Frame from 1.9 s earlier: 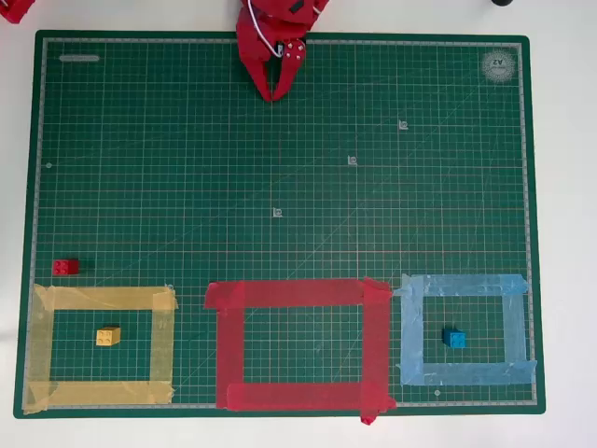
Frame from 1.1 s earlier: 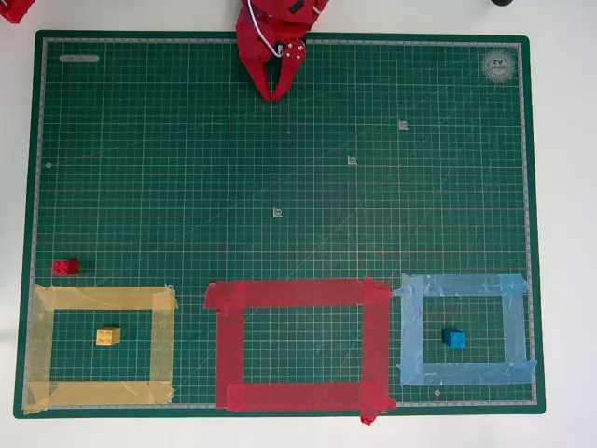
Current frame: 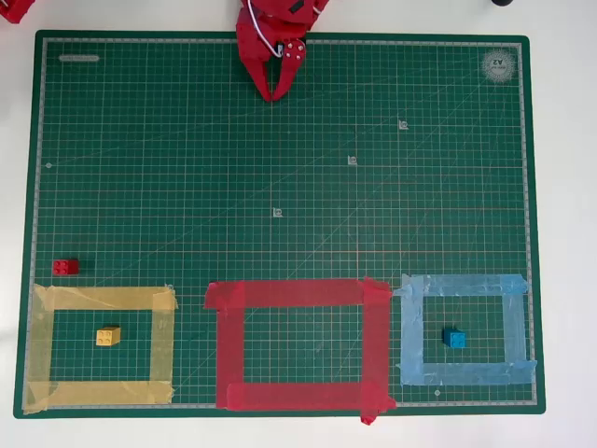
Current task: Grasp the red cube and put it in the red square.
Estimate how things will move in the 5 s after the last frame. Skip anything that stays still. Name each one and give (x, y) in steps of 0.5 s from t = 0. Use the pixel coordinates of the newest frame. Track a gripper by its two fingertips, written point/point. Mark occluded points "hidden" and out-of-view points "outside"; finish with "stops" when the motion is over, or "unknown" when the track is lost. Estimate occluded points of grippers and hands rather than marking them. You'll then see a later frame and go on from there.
gripper: (271, 101)/(271, 101) (271, 101)/(271, 101) (254, 108)/(254, 108) (91, 268)/(91, 268) (49, 295)/(49, 295) (60, 248)/(63, 250) (38, 230)/(79, 268) (39, 244)/(83, 286) (45, 251)/(87, 291) (36, 260)/(75, 299) (36, 263)/(59, 286)

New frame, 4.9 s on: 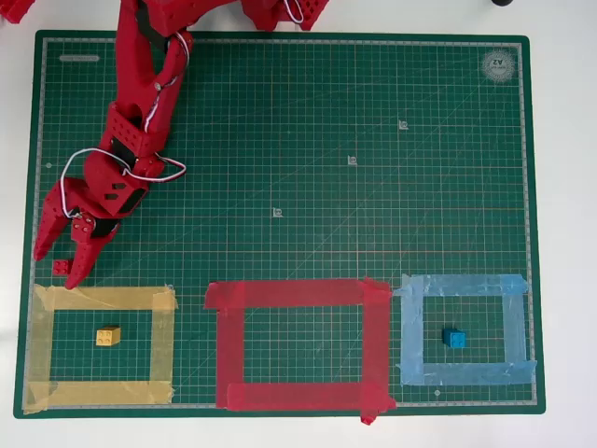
red cube: (64, 267) (49, 251) (48, 278) (108, 314) (227, 308) (265, 328) (256, 340) (252, 335) (248, 330) stops
gripper: (36, 263)/(62, 288) (36, 262)/(42, 267) (41, 272)/(47, 277) (102, 336)/(110, 340) (255, 332)/(264, 333) (260, 357)/(268, 357) (248, 358)/(255, 359) (247, 360)/(255, 361) (247, 360)/(256, 361) (240, 360)/(253, 361) (241, 357)/(253, 358)

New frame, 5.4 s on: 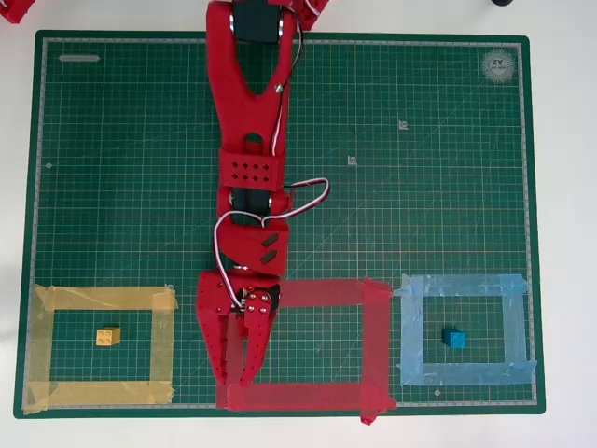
red cube: (245, 327) (245, 327) (244, 327) (243, 327) (242, 328) (242, 328) (242, 328) (246, 326) (258, 322) (270, 319) hidden
gripper: (225, 389)/(239, 391) (211, 312)/(223, 315) (228, 298)/(247, 302) (228, 315)/(251, 317) (234, 318)/(258, 320) (239, 321)/(264, 322) (224, 321)/(249, 323) (225, 330)/(250, 332) (227, 330)/(238, 330) (248, 319)/(260, 321) (318, 290)/(329, 295)

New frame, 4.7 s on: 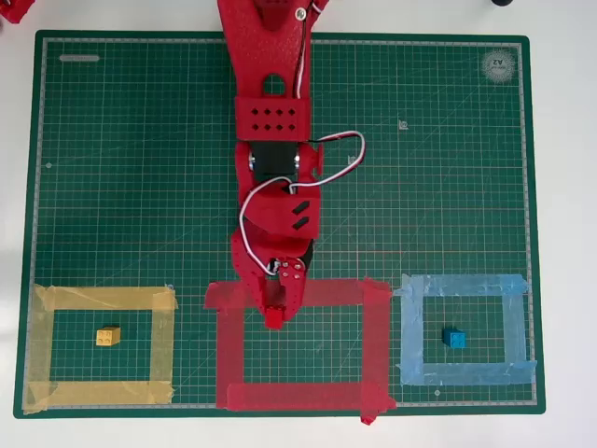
red cube: (274, 317) hidden hidden hidden hidden hidden hidden hidden (289, 277) stops
gripper: (273, 317)/(285, 320) (319, 288)/(328, 296) (317, 266)/(322, 276) (301, 271)/(307, 281) (294, 266)/(300, 277) (294, 264)/(302, 278) (296, 267)/(305, 284) (311, 278)/(322, 292) (305, 285)/(305, 285) (276, 270)/(276, 270) (279, 272)/(279, 272)

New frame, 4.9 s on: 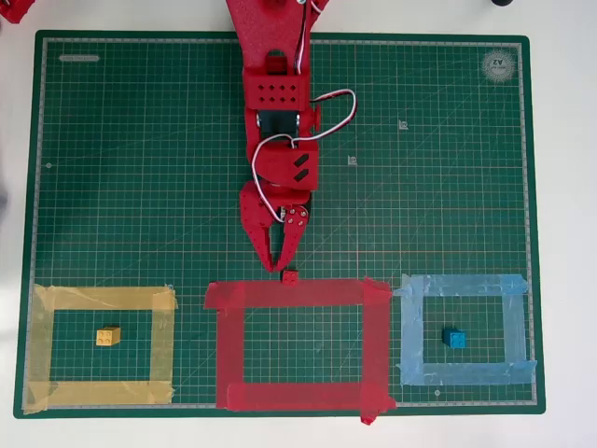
red cube: (289, 277) (292, 279) (293, 280) (292, 301) (293, 308) (293, 308) (282, 315) (278, 318) (275, 320) stops
gripper: (276, 272)/(276, 272) (295, 255)/(295, 255) (298, 266)/(298, 266) (288, 298)/(288, 298) (278, 303)/(278, 303) (309, 299)/(309, 299) (299, 313)/(299, 313) (288, 314)/(288, 314) (305, 278)/(305, 278) (295, 165)/(295, 165) (276, 122)/(276, 122)

